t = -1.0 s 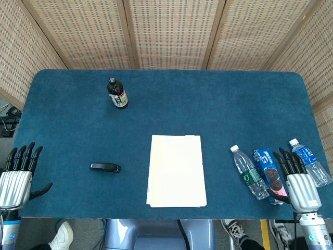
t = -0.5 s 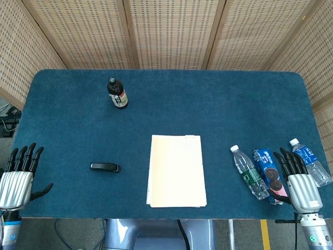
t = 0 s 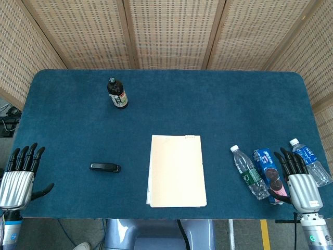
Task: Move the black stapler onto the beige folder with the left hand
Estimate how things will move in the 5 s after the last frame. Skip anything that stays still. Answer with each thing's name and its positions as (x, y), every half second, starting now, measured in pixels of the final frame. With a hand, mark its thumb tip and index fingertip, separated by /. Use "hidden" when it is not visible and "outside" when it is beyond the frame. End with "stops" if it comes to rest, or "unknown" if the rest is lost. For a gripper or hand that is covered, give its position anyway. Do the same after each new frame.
black stapler: (105, 167) (105, 167) (105, 167) (105, 167) (105, 167) (106, 167) (124, 161) (150, 162) (166, 169) (170, 174) (171, 176)
left robot hand: (54, 184)/(45, 147) (64, 174)/(61, 145) (86, 170)/(85, 149) (100, 169)/(100, 153) (105, 173)/(106, 158) (107, 171)/(108, 158) (124, 167)/(126, 154) (150, 167)/(155, 153) (167, 173)/(172, 161) (173, 178)/(179, 166) (172, 178)/(183, 154)
right robot hand: (268, 190)/(275, 153) (269, 190)/(276, 153) (270, 189)/(278, 151) (272, 187)/(280, 150) (272, 187)/(281, 149) (272, 187)/(281, 149) (274, 187)/(284, 149) (278, 187)/(290, 148) (281, 184)/(294, 146) stops

